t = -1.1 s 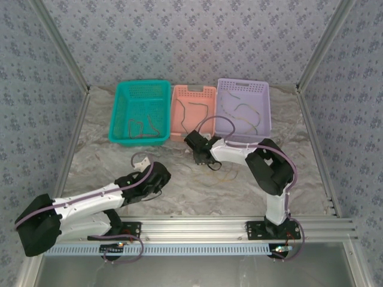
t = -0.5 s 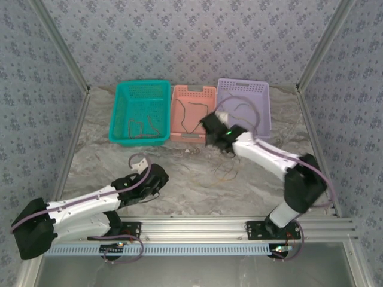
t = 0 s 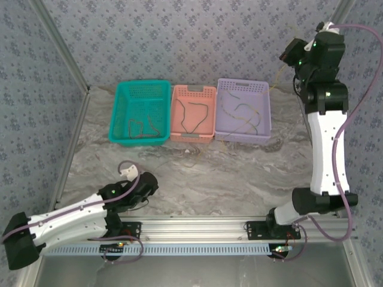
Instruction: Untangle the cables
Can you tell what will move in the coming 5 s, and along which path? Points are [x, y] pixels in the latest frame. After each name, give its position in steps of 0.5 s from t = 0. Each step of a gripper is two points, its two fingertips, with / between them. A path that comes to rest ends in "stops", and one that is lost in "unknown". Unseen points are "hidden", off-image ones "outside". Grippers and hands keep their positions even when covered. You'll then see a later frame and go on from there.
yellow cable: [242, 123] [267, 88] [270, 84] [267, 88] [254, 100] [247, 116] [245, 118] stops
robot's left gripper: [153, 180]/[153, 180] [124, 182]/[124, 182] [156, 154]/[156, 154] [215, 113]/[215, 113] [234, 108]/[234, 108] [233, 116]/[241, 115] [222, 109]/[234, 107] [196, 112]/[207, 109] [152, 124]/[171, 117] [100, 155]/[123, 145] [98, 159]/[120, 154]
robot's right gripper: [294, 44]/[295, 44] [317, 19]/[318, 19] outside outside [286, 13]/[286, 13] [259, 64]/[259, 64] [252, 84]/[253, 84] [242, 99]/[248, 102] [253, 90]/[272, 100] [271, 132]/[295, 142] [263, 153]/[285, 157]

